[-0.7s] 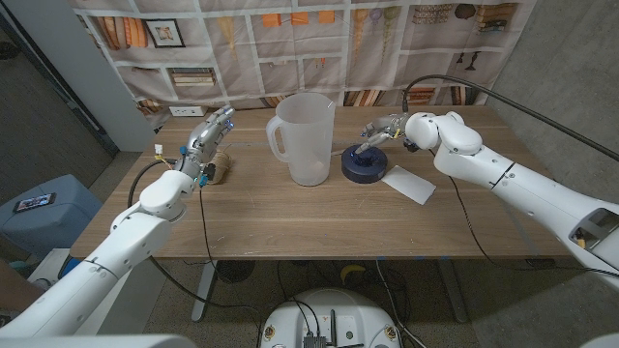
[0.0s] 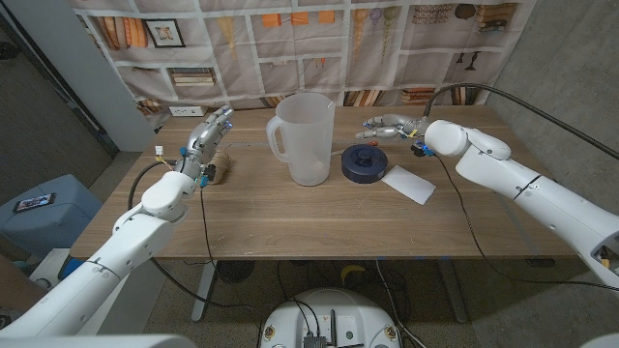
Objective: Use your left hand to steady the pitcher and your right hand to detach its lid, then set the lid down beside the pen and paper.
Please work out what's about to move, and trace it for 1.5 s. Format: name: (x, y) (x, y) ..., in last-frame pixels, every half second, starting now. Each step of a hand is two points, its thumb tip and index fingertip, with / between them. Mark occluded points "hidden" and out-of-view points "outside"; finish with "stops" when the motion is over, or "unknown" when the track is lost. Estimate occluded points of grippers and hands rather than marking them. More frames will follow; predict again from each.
right robot hand: (356, 135)/(363, 124) (363, 125)/(367, 119) (372, 117)/(372, 113) (379, 115)/(376, 108)

